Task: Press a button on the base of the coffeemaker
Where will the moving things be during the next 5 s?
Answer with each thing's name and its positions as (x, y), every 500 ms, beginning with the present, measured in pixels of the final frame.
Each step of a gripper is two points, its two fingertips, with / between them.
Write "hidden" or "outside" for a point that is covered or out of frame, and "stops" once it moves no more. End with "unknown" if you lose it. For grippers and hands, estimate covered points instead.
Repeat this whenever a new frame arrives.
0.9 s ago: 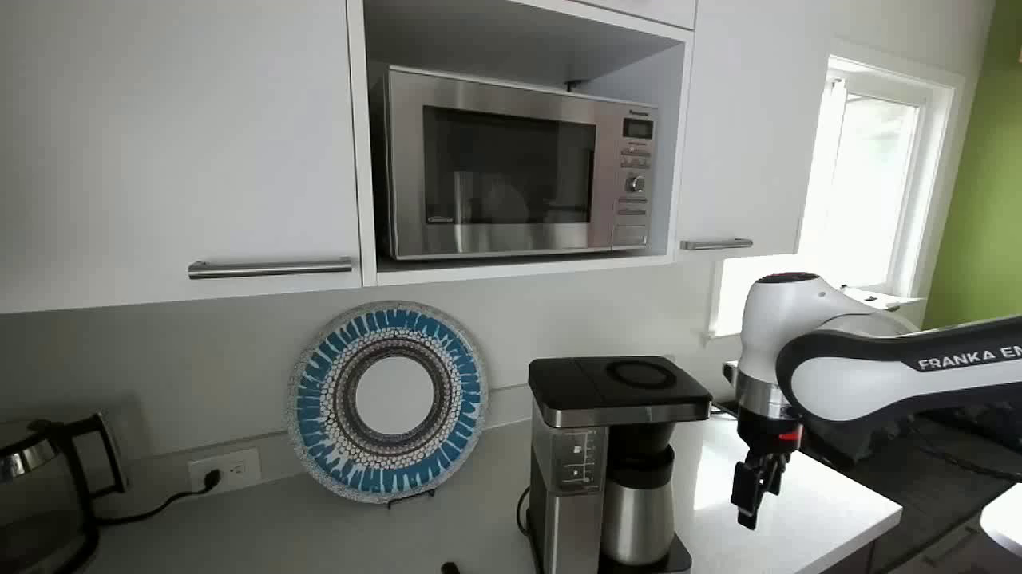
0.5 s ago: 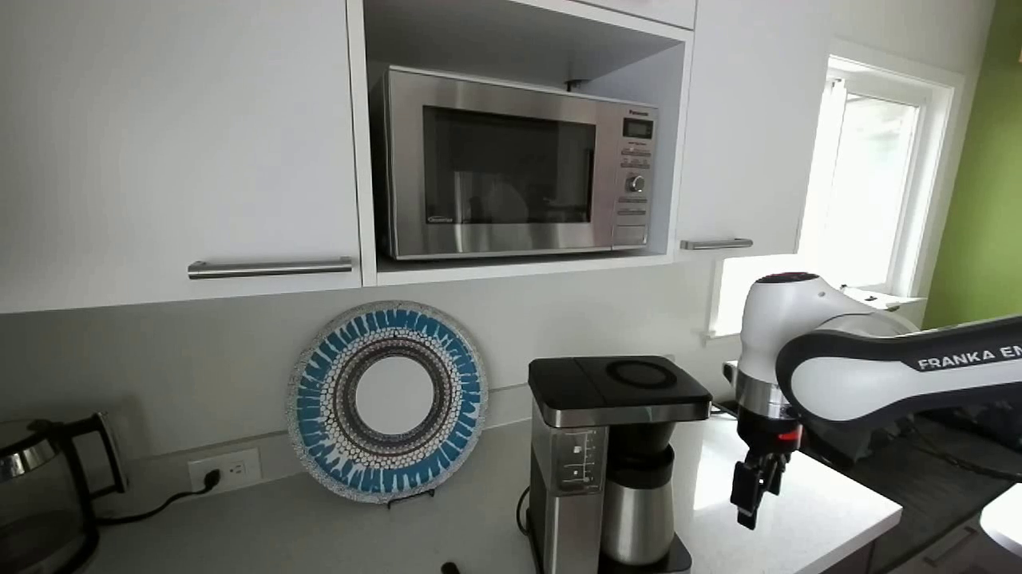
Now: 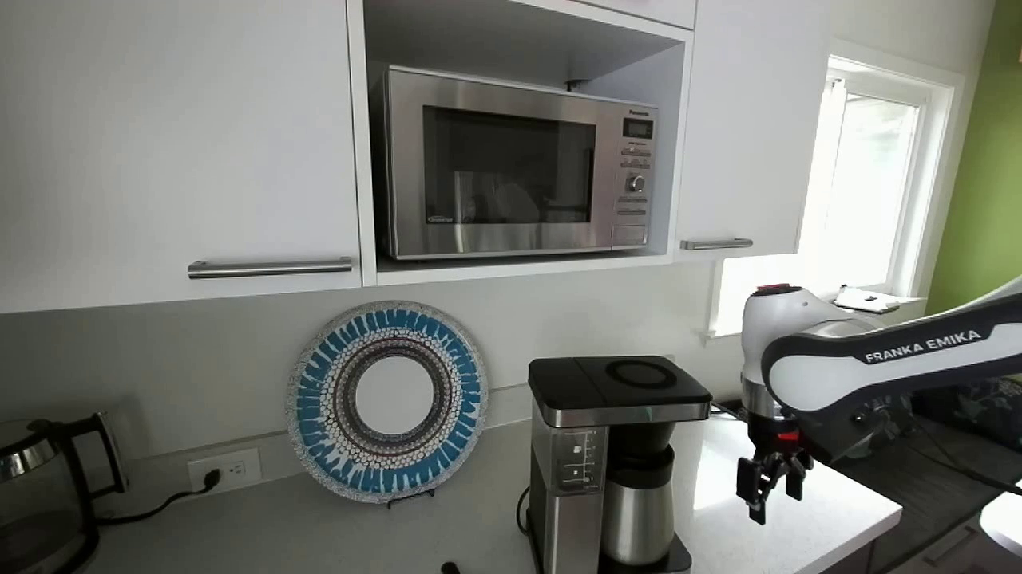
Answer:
gripper: (792, 497)/(760, 520) (798, 523)/(754, 526) (772, 532)/(724, 522) (771, 529)/(721, 517) (748, 538)/(707, 519) (706, 532)/(696, 525) (684, 533)/(683, 533) (675, 533)/(674, 532) stops

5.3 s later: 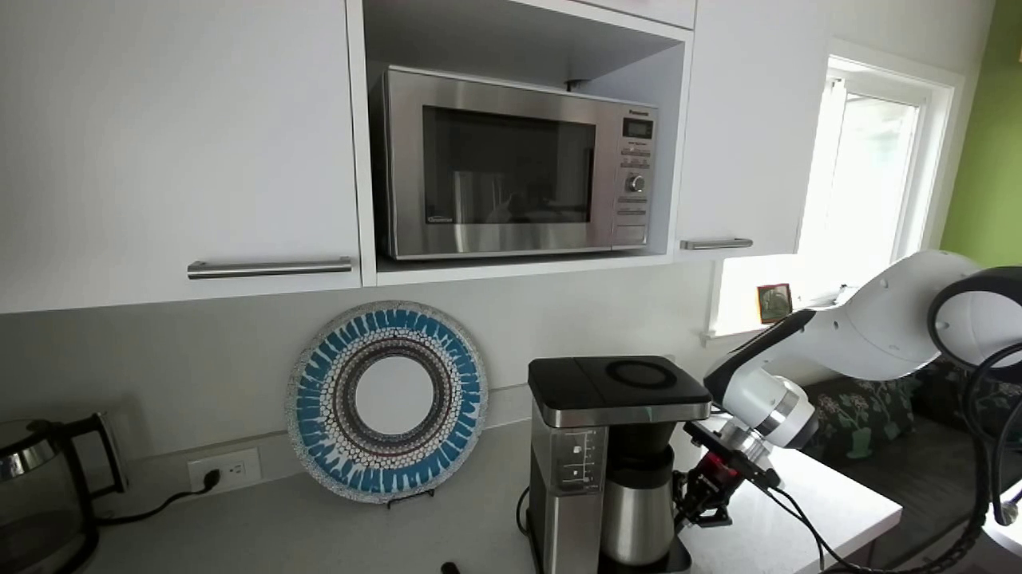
gripper: (672, 534)/(672, 533) (669, 532)/(668, 532) (668, 532)/(668, 532) (669, 533)/(668, 533) (669, 533)/(669, 533) (674, 534)/(674, 533) (710, 538)/(690, 523) (741, 506)/(697, 477) (763, 463)/(718, 441) (786, 430)/(740, 416) (800, 417)/(755, 407)

